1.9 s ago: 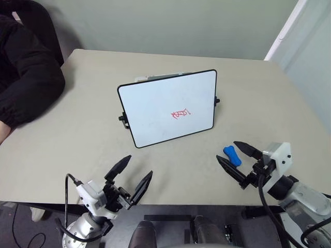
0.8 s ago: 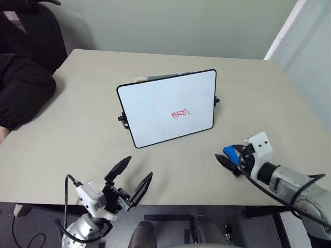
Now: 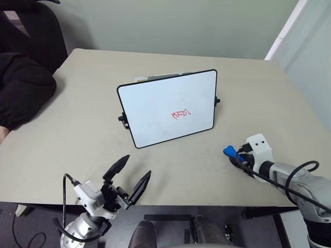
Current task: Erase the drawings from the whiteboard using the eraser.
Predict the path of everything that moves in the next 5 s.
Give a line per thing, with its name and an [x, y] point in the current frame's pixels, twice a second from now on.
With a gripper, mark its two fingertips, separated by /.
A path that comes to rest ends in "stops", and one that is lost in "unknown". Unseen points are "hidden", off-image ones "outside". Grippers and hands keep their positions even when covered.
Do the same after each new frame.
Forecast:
blue bone-shaped eraser: [234, 154] [215, 113] [201, 118] [190, 122] [187, 115] [190, 131] [189, 121] [190, 118] [193, 112] [189, 118] [181, 111]
right gripper: [229, 157]/[237, 151] [210, 117]/[218, 112] [198, 121]/[204, 116] [188, 125]/[193, 120] [184, 118]/[190, 113] [187, 134]/[193, 129] [186, 124]/[193, 119] [188, 121]/[194, 116] [191, 115]/[196, 110] [187, 121]/[192, 116] [179, 114]/[184, 109]

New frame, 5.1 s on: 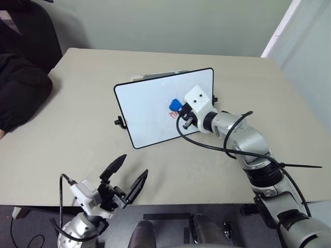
blue bone-shaped eraser: [179, 109] [183, 123] [182, 123] [179, 120] [182, 124] [179, 112] [176, 110] [173, 109] [179, 116] [189, 102] [191, 105]
right gripper: [177, 112]/[183, 106] [181, 126]/[186, 121] [179, 126]/[185, 121] [177, 123]/[182, 118] [180, 127]/[186, 122] [177, 116]/[183, 110] [174, 114]/[180, 108] [171, 112]/[177, 107] [177, 119]/[182, 114] [186, 105]/[192, 100] [188, 108]/[194, 103]

